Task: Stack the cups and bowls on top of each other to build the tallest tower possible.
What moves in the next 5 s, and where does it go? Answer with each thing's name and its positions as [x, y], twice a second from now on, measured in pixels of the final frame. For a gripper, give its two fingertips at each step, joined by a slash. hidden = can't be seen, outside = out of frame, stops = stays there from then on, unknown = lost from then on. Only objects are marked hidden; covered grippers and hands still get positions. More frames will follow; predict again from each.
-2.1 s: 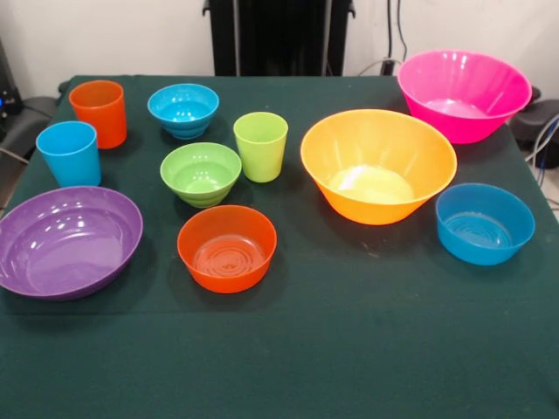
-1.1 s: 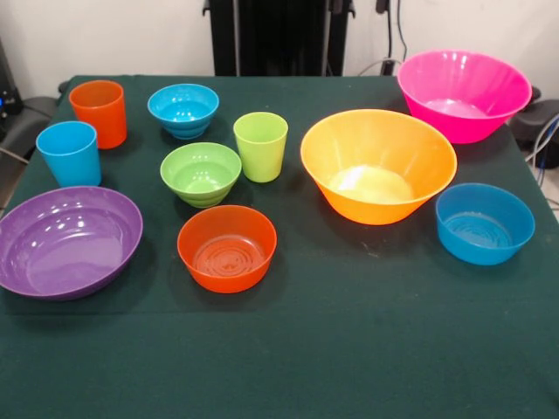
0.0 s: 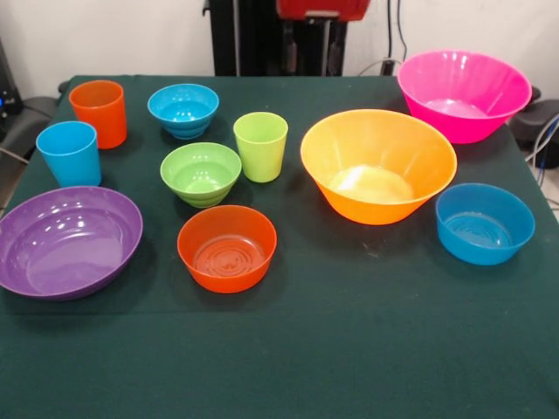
gripper: [331, 69]/[298, 67] [292, 108]/[260, 106] [274, 134]/[242, 132] [269, 145]/[237, 144] [263, 158]/[229, 157] [255, 157]/[221, 155] [208, 146]/[173, 142] [190, 148]/[156, 143] [208, 152]/[175, 148] [224, 156]/[192, 153] [224, 153]/[192, 150]

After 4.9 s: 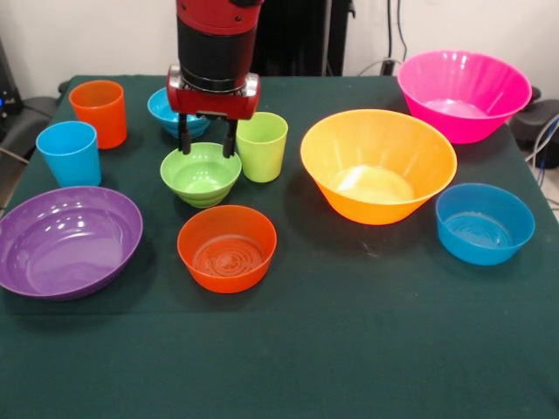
green ribbed bowl: [201, 174] [201, 174] [201, 174] [205, 174] [214, 176] [221, 176] [220, 176] [209, 176] [204, 176] stops
gripper: [224, 154]/[192, 151] [218, 155]/[186, 152] [218, 167]/[187, 165] [235, 174]/[205, 173] [250, 178]/[220, 178] [252, 178]/[223, 178] [252, 178]/[223, 178] [248, 176]/[218, 175] [245, 173]/[214, 173] [250, 182]/[219, 182] [257, 189]/[227, 189]

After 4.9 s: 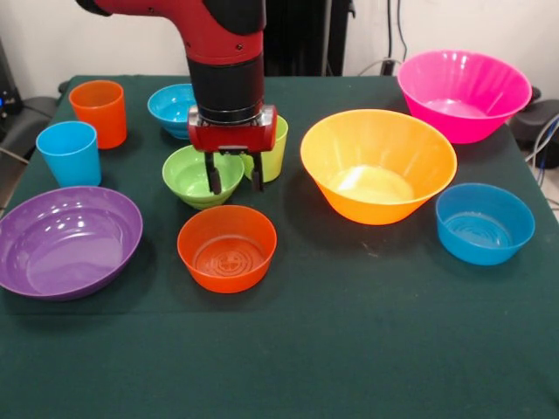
green ribbed bowl: [203, 176] [197, 178] [187, 180] [179, 189] [179, 189] [179, 189] [179, 189] [179, 189] [179, 189] [194, 183] [193, 182]
gripper: [254, 190]/[223, 190] [264, 186]/[234, 186] [261, 179]/[230, 178] [247, 169]/[217, 167] [233, 163]/[203, 161] [233, 166]/[204, 163] [230, 177]/[199, 174] [233, 177]/[202, 174] [238, 183]/[208, 180] [231, 180]/[203, 177] [229, 178]/[201, 175]

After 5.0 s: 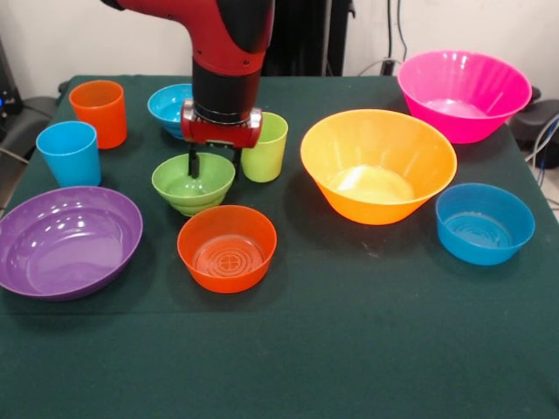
green ribbed bowl: [193, 182] [179, 166] [168, 173] [168, 172] [174, 162] [163, 148] [152, 123] [154, 91] [149, 78] [141, 75] [139, 70]
gripper: [229, 178]/[201, 175] [215, 176]/[211, 175] [201, 170]/[201, 170] [201, 169]/[201, 169] [207, 160]/[207, 160] [199, 145]/[199, 145] [188, 121]/[188, 121] [193, 86]/[193, 86] [188, 74]/[188, 74] [181, 72]/[181, 72] [176, 66]/[176, 66]

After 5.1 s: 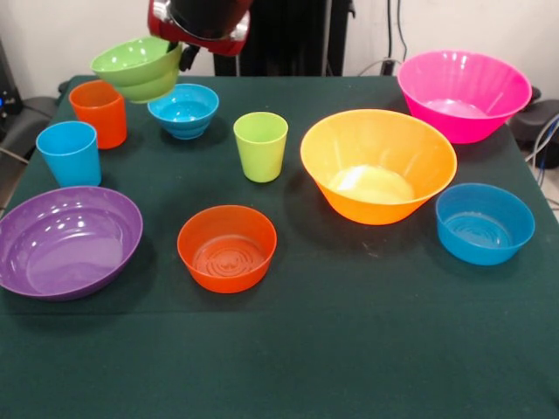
green ribbed bowl: [139, 69] [148, 80] [160, 102] [166, 106] [166, 93] [169, 86] [174, 78] [193, 74] [221, 78] [231, 79] [233, 79]
gripper: [178, 66]/[178, 66] [190, 75]/[190, 75] [197, 98]/[197, 98] [204, 103]/[204, 103] [204, 92]/[204, 92] [207, 87]/[207, 87] [215, 78]/[215, 78] [230, 75]/[230, 75] [258, 78]/[258, 78] [267, 81]/[267, 81] [269, 80]/[269, 80]

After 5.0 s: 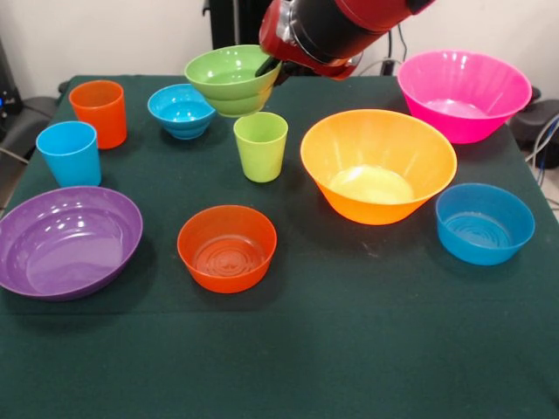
green ribbed bowl: [233, 79] [238, 88] [249, 94] [256, 92] [257, 90] [257, 87] [256, 87] [255, 94] stops
gripper: [270, 80]/[270, 80] [274, 89]/[274, 89] [285, 95]/[285, 95] [291, 94]/[291, 94] [291, 93]/[291, 93] [290, 89]/[290, 89] [290, 86]/[290, 86] [288, 95]/[288, 95] stops

